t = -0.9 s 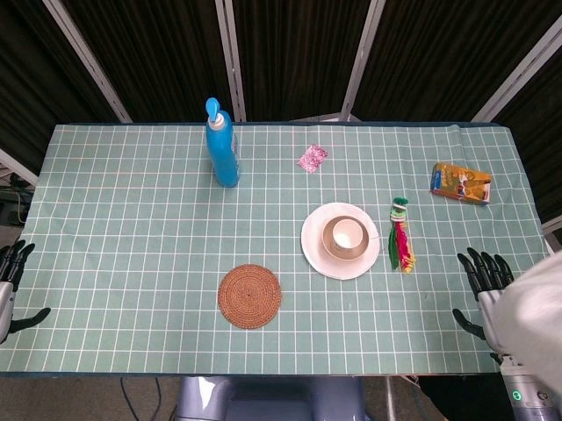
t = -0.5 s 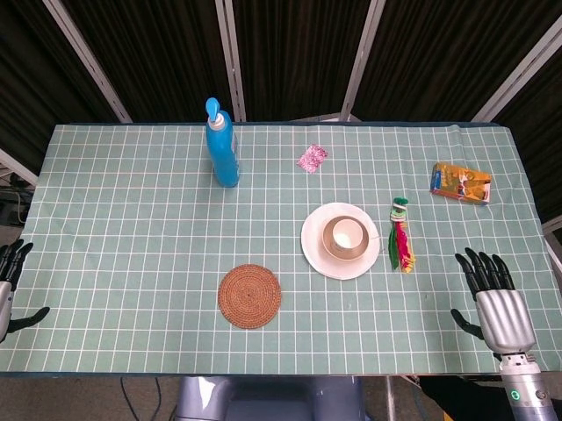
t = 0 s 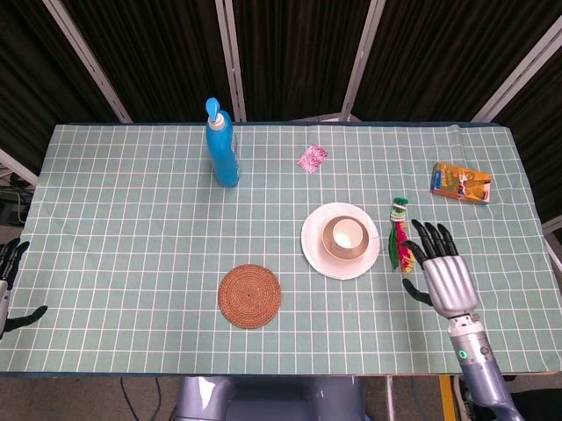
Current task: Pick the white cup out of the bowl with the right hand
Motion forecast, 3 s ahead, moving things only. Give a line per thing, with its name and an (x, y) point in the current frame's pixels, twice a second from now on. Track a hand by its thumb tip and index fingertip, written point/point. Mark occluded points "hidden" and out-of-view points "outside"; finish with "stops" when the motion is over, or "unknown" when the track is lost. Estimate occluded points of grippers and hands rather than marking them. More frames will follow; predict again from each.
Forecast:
white cup: (348, 235) (348, 235) (348, 235) (348, 235) (346, 235) (393, 232) (441, 246)
right robot hand: (404, 280)/(402, 243) (363, 264)/(361, 246) (354, 258)/(353, 242) (348, 254)/(348, 244) (349, 249)/(348, 243) (400, 247)/(400, 242) (448, 258)/(448, 254)

